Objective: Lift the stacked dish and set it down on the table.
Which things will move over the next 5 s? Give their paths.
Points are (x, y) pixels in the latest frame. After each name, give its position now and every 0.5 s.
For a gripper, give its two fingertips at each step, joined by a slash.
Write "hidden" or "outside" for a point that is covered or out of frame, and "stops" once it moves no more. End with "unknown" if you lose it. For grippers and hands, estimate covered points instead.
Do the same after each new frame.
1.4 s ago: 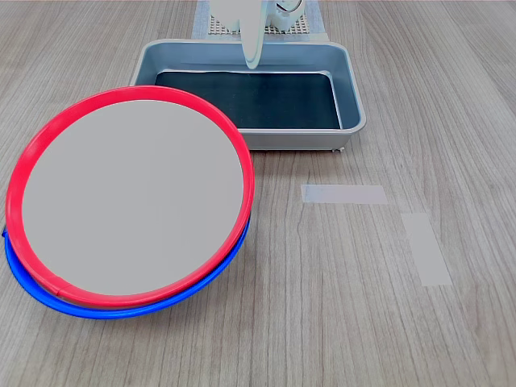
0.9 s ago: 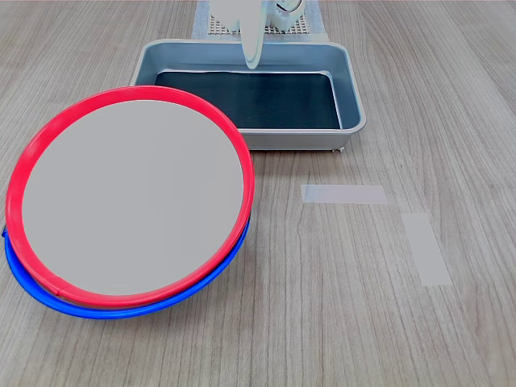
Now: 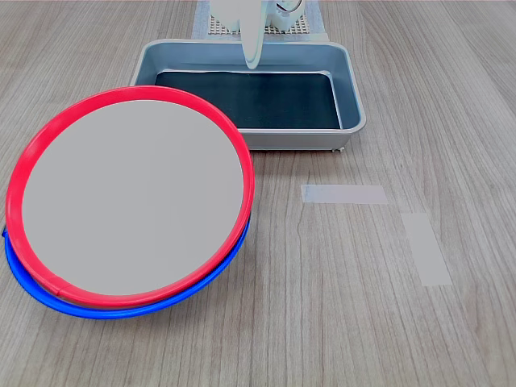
red-rimmed dish: (130, 196) (130, 196) (130, 196) (158, 185) (230, 156) (301, 128) (355, 138) (385, 205) (395, 230) (391, 227) (388, 225)
white robot gripper: (251, 63)/(252, 69) (206, 82)/(211, 84) (161, 101)/(170, 99) (154, 102)/(164, 98) (206, 75)/(210, 74) (257, 47)/(256, 50) (300, 59)/(293, 61) (329, 130)/(316, 126) (320, 133)/(308, 127) (285, 89)/(280, 86) (250, 46)/(252, 45)

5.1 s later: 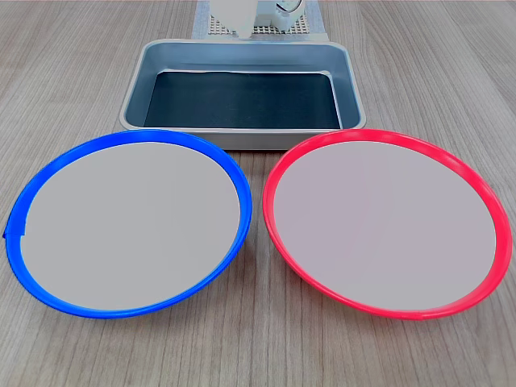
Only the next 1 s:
white robot gripper: (244, 37)/(247, 37) (246, 50)/(248, 53) (248, 63)/(249, 69)

